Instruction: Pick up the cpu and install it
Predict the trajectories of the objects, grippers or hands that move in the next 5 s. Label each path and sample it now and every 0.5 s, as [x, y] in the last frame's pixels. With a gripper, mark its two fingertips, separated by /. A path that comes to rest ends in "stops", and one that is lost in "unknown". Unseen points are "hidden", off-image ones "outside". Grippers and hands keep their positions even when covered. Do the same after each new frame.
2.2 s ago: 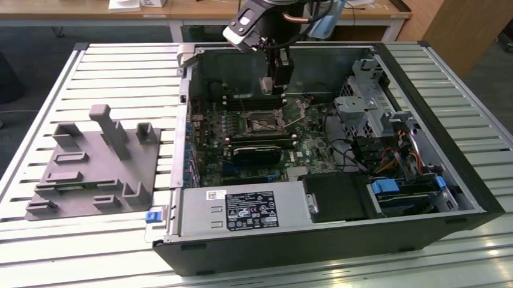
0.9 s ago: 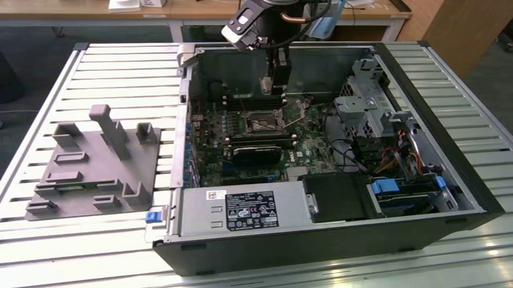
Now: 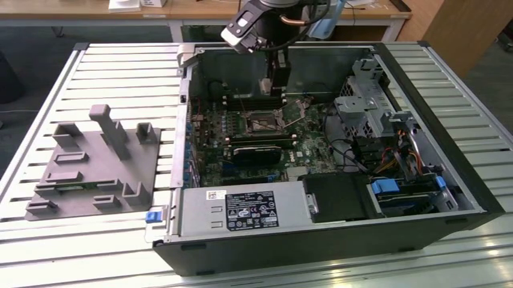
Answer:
silver CPU chip: [265, 86] [265, 86] [265, 87] [265, 87] [265, 89] [265, 91] [265, 92] [265, 93] stops
gripper: [275, 99]/[272, 84] [275, 100]/[272, 85] [275, 101]/[272, 86] [275, 101]/[272, 86] [275, 102]/[272, 88] [274, 105]/[271, 90] [274, 105]/[271, 91] [274, 106]/[271, 92] stops

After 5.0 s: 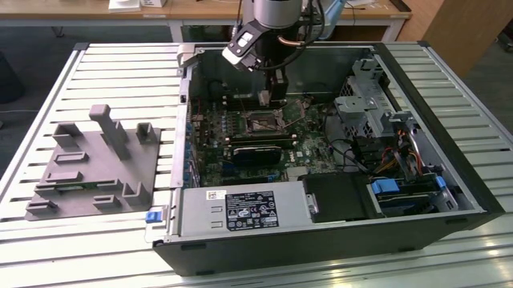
silver CPU chip: [264, 97] [264, 99] [263, 102] [263, 104] [263, 106] stops
gripper: [274, 110]/[270, 96] [273, 115]/[270, 101] [273, 117]/[270, 102] [273, 118]/[270, 104] stops

